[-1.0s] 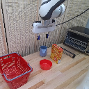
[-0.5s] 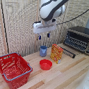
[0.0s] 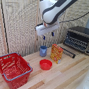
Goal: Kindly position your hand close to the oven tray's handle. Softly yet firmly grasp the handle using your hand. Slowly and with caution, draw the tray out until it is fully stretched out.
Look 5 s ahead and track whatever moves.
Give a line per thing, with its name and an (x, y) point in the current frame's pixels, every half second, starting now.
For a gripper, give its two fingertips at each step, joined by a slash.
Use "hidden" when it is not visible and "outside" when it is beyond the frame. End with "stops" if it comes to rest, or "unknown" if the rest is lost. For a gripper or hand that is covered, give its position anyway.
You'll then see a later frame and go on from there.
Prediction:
gripper: (53, 36)/(45, 38) (58, 34)/(51, 38) (64, 35)/(58, 40) (70, 34)/(64, 40) (70, 33)/(64, 39) (67, 34)/(62, 39) (72, 38)/(67, 43) (77, 39)/(72, 44) (80, 40)/(74, 45) (81, 42)/(76, 46) (81, 42)/(79, 44)

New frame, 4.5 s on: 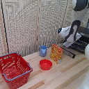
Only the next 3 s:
dark metal oven tray: (78, 41) (78, 41) (78, 41) (78, 41) (77, 41) (76, 42) (75, 42)
gripper: (81, 42)/(76, 46) (81, 42)/(79, 44) (81, 42)/(80, 42) (80, 42)/(80, 42) (79, 42)/(79, 43) (77, 43)/(76, 44) (74, 43)/(74, 43)

